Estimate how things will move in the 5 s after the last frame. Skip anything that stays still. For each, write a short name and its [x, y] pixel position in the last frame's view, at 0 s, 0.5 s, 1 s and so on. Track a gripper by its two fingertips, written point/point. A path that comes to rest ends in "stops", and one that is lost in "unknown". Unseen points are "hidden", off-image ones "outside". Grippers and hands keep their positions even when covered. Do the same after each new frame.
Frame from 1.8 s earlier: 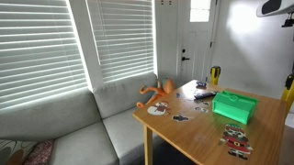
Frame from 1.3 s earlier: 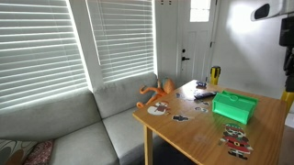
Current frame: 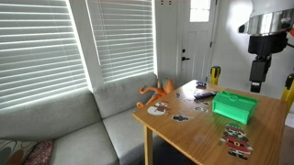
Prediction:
gripper: [260, 81]/[255, 91] [246, 80]/[242, 89] [239, 86]/[235, 94] [235, 88]/[229, 95] [234, 90]/[227, 96] [235, 92]/[228, 98] [235, 92]/[228, 98] [232, 94]/[227, 98] [230, 96]/[227, 97] [229, 96]/[227, 98] [227, 97]/[226, 98]

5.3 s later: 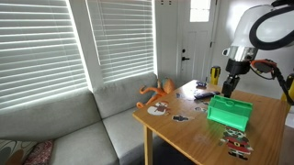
gripper: [227, 98]/[226, 98] [227, 97]/[224, 100] [227, 91]/[221, 96] [223, 93]/[218, 98] [223, 99]/[219, 105] [223, 97]/[219, 104] [223, 97]/[220, 104] [223, 98]/[220, 105] [221, 100]/[219, 105] stops

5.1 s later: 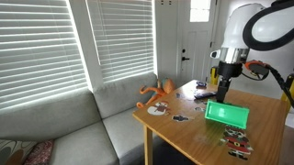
green plastic box with hinged lid: [227, 114] [225, 119] [225, 122] [225, 123] [225, 123] [225, 123] [225, 123] [225, 125] [226, 127] stops
gripper: [220, 101]/[219, 104] [219, 102]/[219, 104] [220, 99]/[218, 105] [220, 95]/[217, 102] [219, 101]/[217, 109] [219, 103]/[216, 111] [219, 105]/[217, 112] [218, 107]/[217, 116] [218, 108]/[217, 118] [217, 109]/[216, 116] [216, 106]/[215, 116]

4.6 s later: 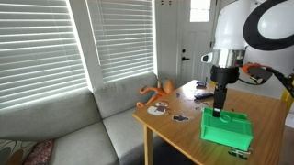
green plastic box with hinged lid: [227, 128] [227, 128] [227, 128] [227, 128] [228, 125] [228, 123] [226, 118] stops
gripper: [217, 108]/[216, 116] [216, 106]/[215, 117] [216, 112]/[214, 125] [216, 118]/[214, 131] [215, 122]/[214, 129] [214, 119]/[214, 124] [214, 114]/[214, 114] [214, 111]/[214, 113] [216, 96]/[213, 106] [232, 82]/[230, 91] [237, 82]/[234, 88]

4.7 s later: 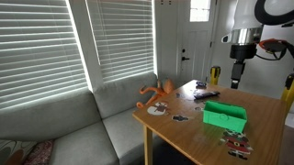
gripper: [237, 82]/[234, 88] [237, 84]/[234, 90] [235, 93]/[234, 96] [229, 98]/[230, 100] [223, 103]/[224, 104] [221, 104]/[222, 103] [228, 103]/[229, 97] [229, 105]/[230, 97] [227, 99]/[228, 90] [229, 100]/[229, 92] [234, 105]/[234, 98]

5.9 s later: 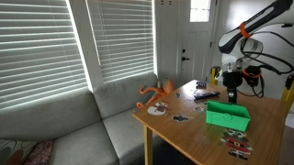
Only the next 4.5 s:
gripper: [234, 110]/[233, 104] [232, 108]/[230, 101] [229, 105]/[227, 97] [228, 102]/[227, 94] [227, 98]/[228, 90] [228, 98]/[229, 90] [228, 97]/[229, 89] [229, 96]/[229, 89] [229, 95]/[231, 88] [229, 94]/[231, 88]

